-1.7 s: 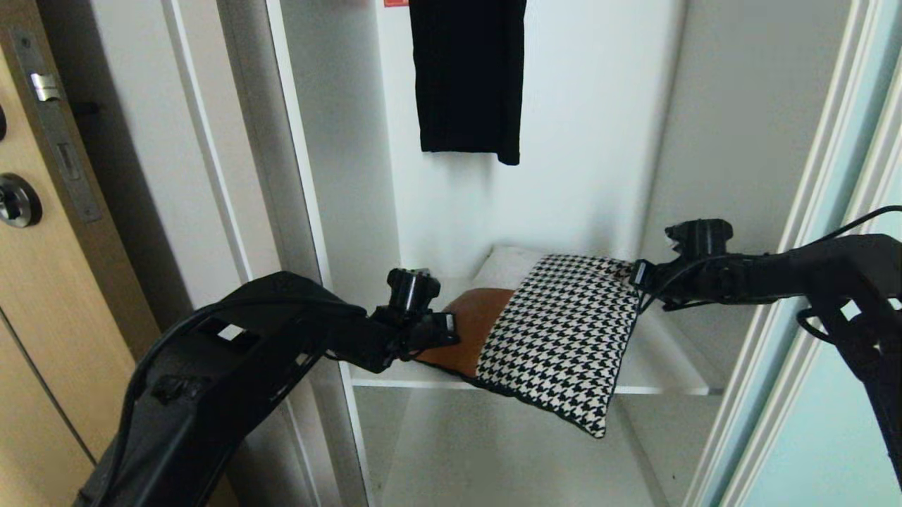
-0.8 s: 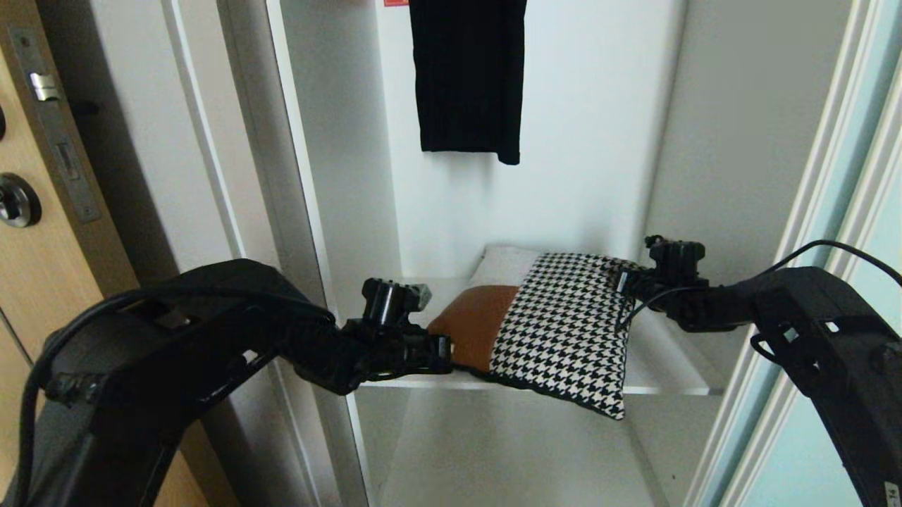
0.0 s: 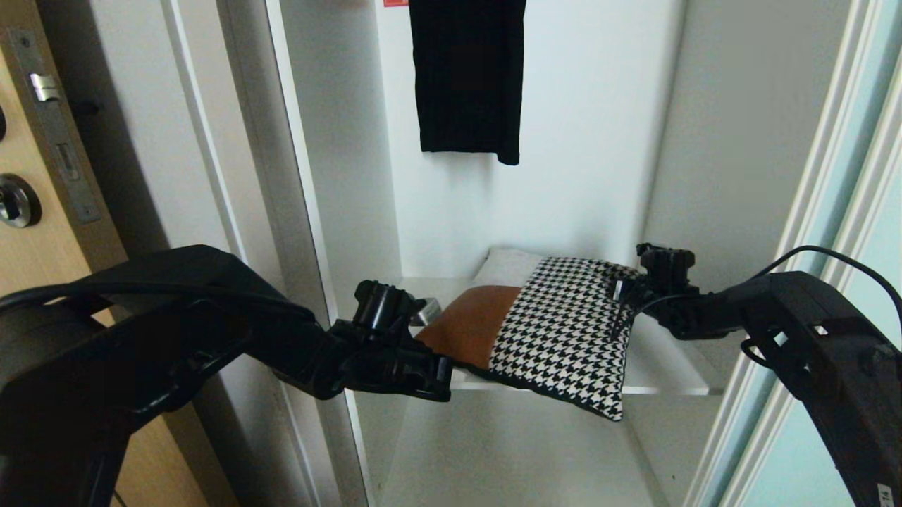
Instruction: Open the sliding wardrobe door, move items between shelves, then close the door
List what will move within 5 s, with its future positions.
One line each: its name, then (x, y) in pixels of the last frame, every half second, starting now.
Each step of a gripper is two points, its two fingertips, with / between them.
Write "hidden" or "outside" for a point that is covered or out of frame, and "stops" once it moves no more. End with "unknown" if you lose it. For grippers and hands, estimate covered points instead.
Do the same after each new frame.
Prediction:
brown and houndstooth cushion: (537, 328) (536, 329) (536, 330) (536, 330) (536, 330) (536, 330) (536, 330) (536, 328) (531, 319) (525, 305) (527, 307)
robot's left gripper: (456, 372)/(456, 372) (456, 371)/(457, 371) (454, 368)/(455, 368) (444, 355)/(445, 355) (440, 351)/(441, 351) (438, 349)/(439, 349) (435, 351)/(436, 351) (435, 351)/(435, 352) (434, 345)/(435, 345) (434, 346)/(435, 346) (432, 336)/(433, 336)
robot's right gripper: (622, 279)/(624, 280) (616, 271)/(638, 277) (629, 263)/(665, 273) (605, 288)/(646, 299) (608, 325)/(627, 333) (605, 366)/(605, 366) (587, 388)/(588, 388) (580, 393)/(581, 393) (587, 354)/(588, 354) (588, 327)/(589, 328) (602, 338)/(603, 338)

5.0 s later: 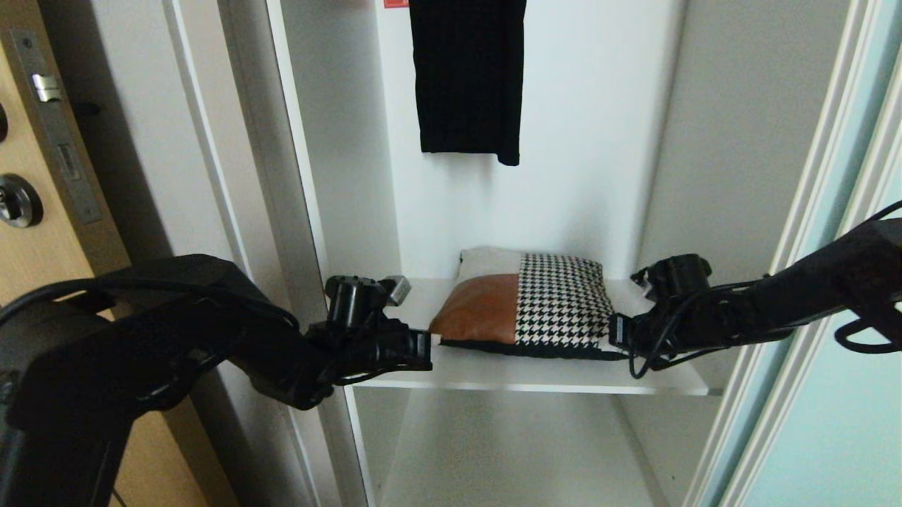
robot's left gripper: (432, 336)/(433, 336) (421, 297)/(421, 297) (332, 267)/(333, 268) (185, 305)/(187, 305) (42, 386)/(44, 386) outside outside outside outside outside outside
robot's right gripper: (602, 338)/(603, 338) (637, 350)/(638, 350) (705, 376)/(706, 377) (808, 444)/(809, 444) outside outside outside stops

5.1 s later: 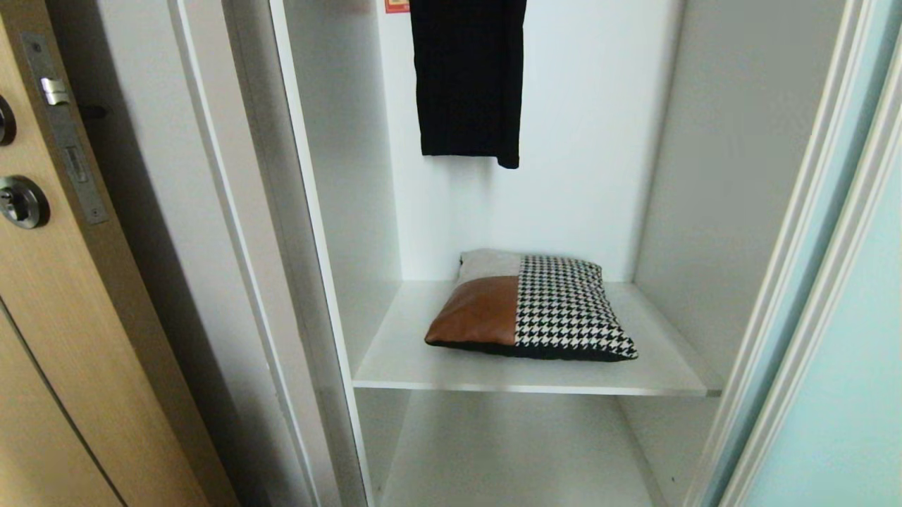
brown and houndstooth cushion: (527, 307) (527, 307) (527, 307) (527, 307) (527, 307) (527, 307) (523, 296) (517, 279) stops
light blue sliding wardrobe door: (843, 366) (843, 366) (843, 366) (843, 366) (843, 366) (843, 366) (835, 317) (821, 282) (815, 274) stops

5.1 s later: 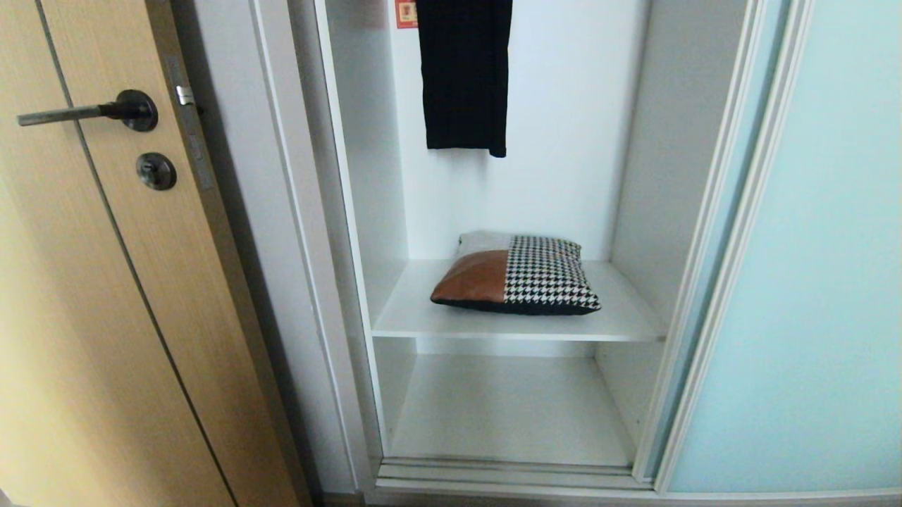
robot's right gripper: outside outside (892, 207)/(893, 207) (829, 214)/(830, 214) (825, 213)/(826, 213) (812, 214)/(813, 215) (792, 220)/(793, 220) (769, 223)/(770, 223) (763, 218)/(764, 218) (766, 221)/(767, 221) (754, 226)/(755, 226)

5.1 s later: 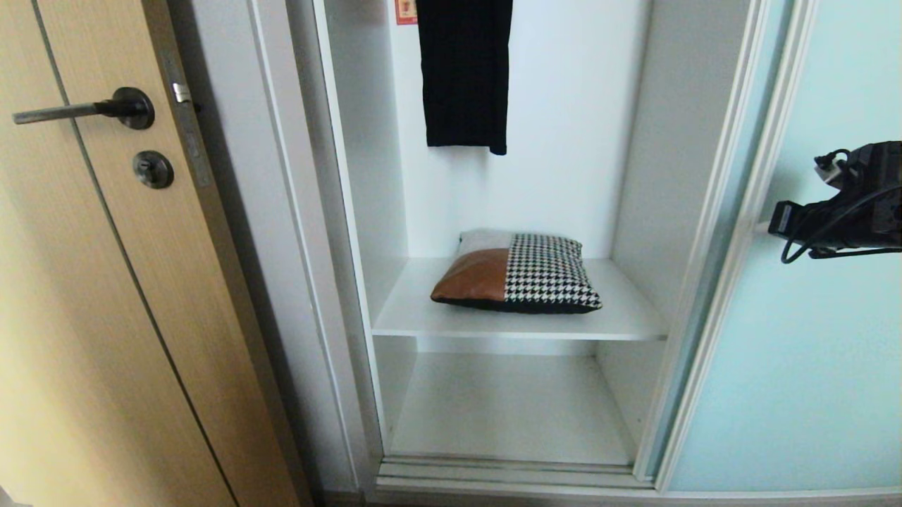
light blue sliding wardrobe door: (815, 273) (815, 273) (815, 273) (815, 273) (815, 273) (815, 273) (809, 272) (790, 266) (757, 257) (726, 248) (696, 242)
robot's right gripper: (752, 226)/(753, 226) (735, 222)/(736, 223) (768, 219)/(769, 220) (776, 219)/(777, 220) (761, 229)/(762, 229) (756, 235)/(757, 235) (734, 236)/(735, 236) (694, 231)/(695, 232) (627, 233)/(628, 234) (620, 249)/(621, 249) (729, 280)/(730, 280)

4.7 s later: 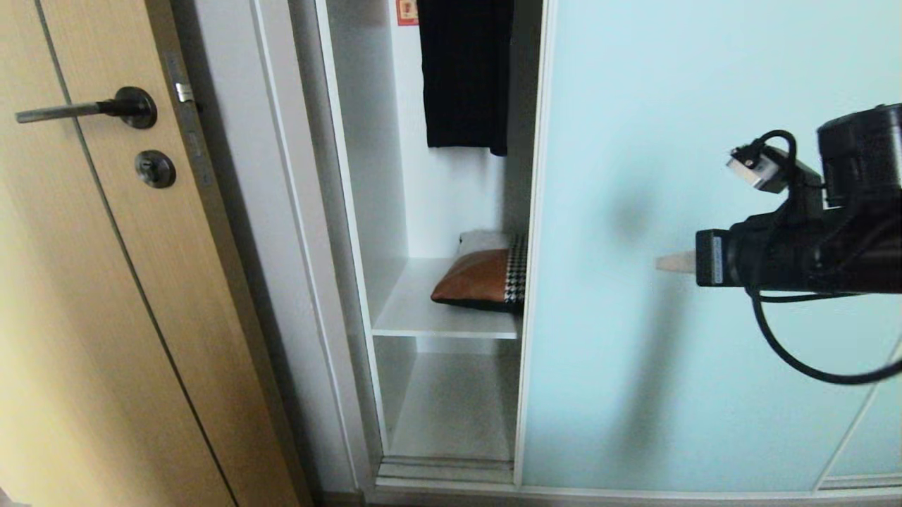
light blue sliding wardrobe door: (712, 245) (682, 239) (660, 236) (642, 233) (627, 232) (619, 232) stops
robot's right gripper: (659, 253)/(661, 253) (810, 317)/(811, 317) outside outside outside outside outside outside outside stops

